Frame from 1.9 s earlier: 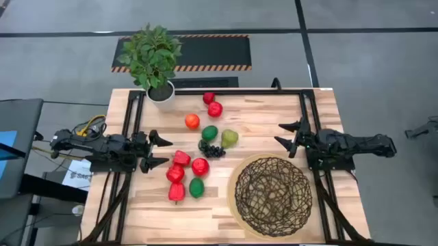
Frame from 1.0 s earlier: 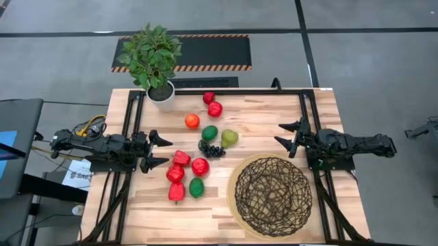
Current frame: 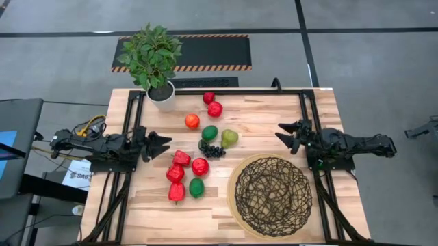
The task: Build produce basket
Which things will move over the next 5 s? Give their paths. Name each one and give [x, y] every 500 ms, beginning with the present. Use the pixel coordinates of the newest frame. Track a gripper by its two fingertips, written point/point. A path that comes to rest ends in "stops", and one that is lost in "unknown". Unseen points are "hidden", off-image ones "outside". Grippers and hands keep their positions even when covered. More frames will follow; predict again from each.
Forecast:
red bell pepper: [181, 159] [181, 159] [181, 159] [181, 159] [181, 159] [181, 159] [181, 159] [181, 159] [188, 154] [203, 141] [219, 128]
robot's left gripper: [173, 140]/[171, 148] [168, 128]/[168, 133] [169, 128]/[165, 132] [179, 146]/[180, 164] [185, 149]/[181, 166] [184, 149]/[180, 165] [182, 151]/[177, 166] [182, 153]/[179, 164] [186, 150]/[185, 160] [205, 131]/[206, 142] [225, 125]/[214, 136]
robot's right gripper: [277, 133]/[279, 125] [279, 128]/[278, 127] [280, 129]/[277, 129] [279, 131]/[277, 131] [278, 134]/[276, 133] stops

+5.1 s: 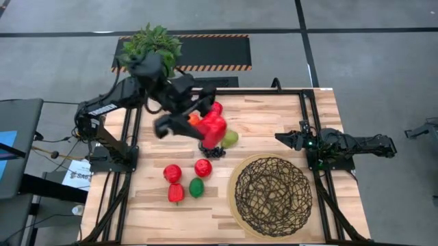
red bell pepper: [211, 130] [185, 161] [197, 149] [228, 111] [249, 134] [267, 155] [266, 169] [274, 185] [287, 201] stops
robot's left gripper: [219, 127]/[204, 138] [192, 162]/[167, 171] [222, 158]/[210, 175] [205, 73]/[217, 86] [254, 117]/[257, 133] [267, 153]/[267, 167] [266, 170]/[265, 182] [267, 166]/[265, 181] [254, 126]/[258, 142] [225, 111]/[234, 122] [223, 124]/[232, 134]

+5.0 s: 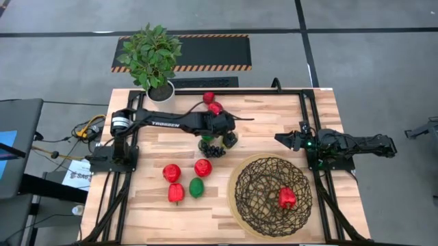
green pear: [229, 138] [229, 138] [229, 138] [231, 138] [231, 138] [234, 133] [232, 107] [205, 111] [218, 111] [213, 90] [212, 82]
robot's left gripper: [223, 124]/[232, 134] [224, 128]/[233, 138] [224, 131]/[234, 142] [223, 133]/[232, 144] [225, 136]/[231, 143] [228, 133]/[235, 139] [229, 108]/[232, 114] [214, 111]/[200, 122] [222, 123]/[213, 138] [205, 78]/[214, 92] [206, 77]/[215, 92]

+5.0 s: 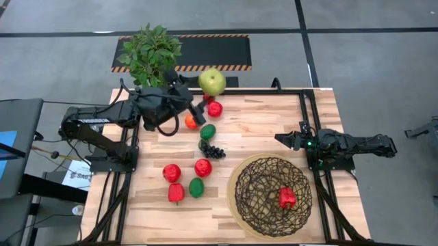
green pear: [212, 82] [220, 104] [245, 127] [262, 154] [272, 165] [253, 138] [235, 149] [253, 124] [267, 123] [280, 159] [278, 176]
robot's left gripper: [206, 77]/[215, 92] [222, 100]/[222, 119] [244, 123]/[245, 138] [259, 152]/[259, 164] [269, 160]/[268, 173] [271, 122]/[262, 140] [234, 154]/[210, 168] [260, 122]/[259, 141] [256, 107]/[262, 124] [277, 155]/[278, 170] [272, 179]/[272, 192]

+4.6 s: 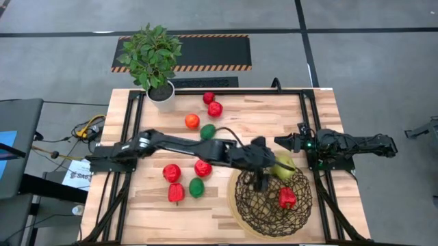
green pear: [283, 167] [277, 178] [272, 186] [269, 179] stops
red pomegranate: [203, 167] [203, 167] [203, 167] [203, 167] [203, 167] hidden [203, 167] [203, 168] [207, 168] [219, 165] [241, 156]
robot's left gripper: [277, 161]/[278, 176] [273, 179]/[273, 192] [270, 173]/[272, 188] [251, 142]/[256, 158] [211, 149]/[218, 166] [204, 158]/[211, 172] [201, 158]/[208, 170] [199, 159]/[207, 172] [201, 163]/[208, 173] [214, 160]/[221, 170] [236, 146]/[242, 157]

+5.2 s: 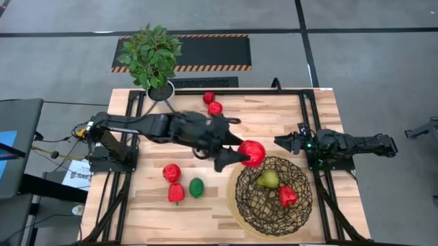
red pomegranate: [251, 153] [241, 157] [239, 134] [237, 110] [235, 87] [246, 94] [249, 137] [242, 153] [249, 162] [256, 167] [264, 172]
robot's left gripper: [246, 144]/[249, 157] [243, 143]/[227, 160] [203, 177]/[171, 190] [238, 158]/[226, 177] [225, 80]/[236, 98] [237, 81]/[247, 103] [245, 128]/[242, 151] [237, 143]/[239, 161] [243, 151]/[246, 166] [252, 159]/[256, 174] [262, 164]/[264, 179]
robot's right gripper: [275, 141]/[276, 138] [275, 141]/[276, 138] [275, 141]/[276, 137] [275, 141]/[276, 138] [275, 140]/[276, 138] [277, 136]/[276, 134] [286, 130]/[280, 128] [307, 120]/[299, 114] [302, 126]/[297, 119] [300, 127]/[296, 121] [298, 130]/[295, 123]

